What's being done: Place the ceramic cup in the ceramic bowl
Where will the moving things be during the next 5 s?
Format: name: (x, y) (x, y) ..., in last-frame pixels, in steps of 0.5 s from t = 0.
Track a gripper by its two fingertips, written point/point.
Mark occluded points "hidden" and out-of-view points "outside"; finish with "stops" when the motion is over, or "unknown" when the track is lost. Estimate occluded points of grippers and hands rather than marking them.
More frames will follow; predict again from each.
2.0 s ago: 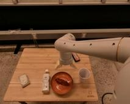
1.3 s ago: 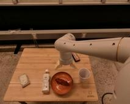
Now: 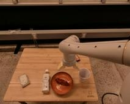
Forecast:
robot's right gripper: (60, 70)/(78, 69) (64, 72)/(82, 71) (65, 73)/(82, 72) (65, 73)/(82, 72) (65, 73)/(82, 72) (65, 74)/(82, 72) (65, 74)/(83, 72) (66, 74)/(83, 72) (66, 74)/(83, 72) stops

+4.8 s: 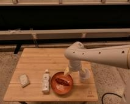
translucent white cup: (84, 75) (84, 75) (84, 75) (84, 75) (84, 75) (83, 75) (80, 76) (77, 76) (74, 78) (68, 80) (65, 81)
orange ceramic bowl: (62, 83) (62, 83) (62, 83) (62, 83) (62, 83) (62, 83) (62, 83) (61, 83) (58, 84) (54, 85) (53, 85)
white plastic bottle: (46, 82) (46, 82) (46, 82) (46, 82) (46, 82) (46, 82) (46, 82) (46, 82) (44, 82) (40, 81) (39, 80)
dark red oblong food item: (62, 82) (62, 82) (62, 82) (62, 82) (62, 82) (62, 82) (62, 82) (61, 82) (59, 83) (55, 83) (54, 83)
robot's right gripper: (66, 75)/(83, 72) (66, 75)/(83, 72) (67, 75)/(83, 72) (67, 76)/(83, 72) (70, 76)/(81, 74) (72, 77)/(79, 75) (74, 75)/(75, 75) (71, 76)/(72, 76) (66, 79)/(67, 79) (62, 81)/(63, 80) (57, 82)/(58, 81)

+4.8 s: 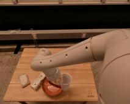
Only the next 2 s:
translucent white cup: (66, 81) (63, 82) (61, 83) (61, 82) (57, 82)
robot's right gripper: (59, 82)/(60, 81) (55, 85)/(56, 84) (55, 86)/(57, 84) (51, 89)/(61, 80) (48, 90)/(63, 76)

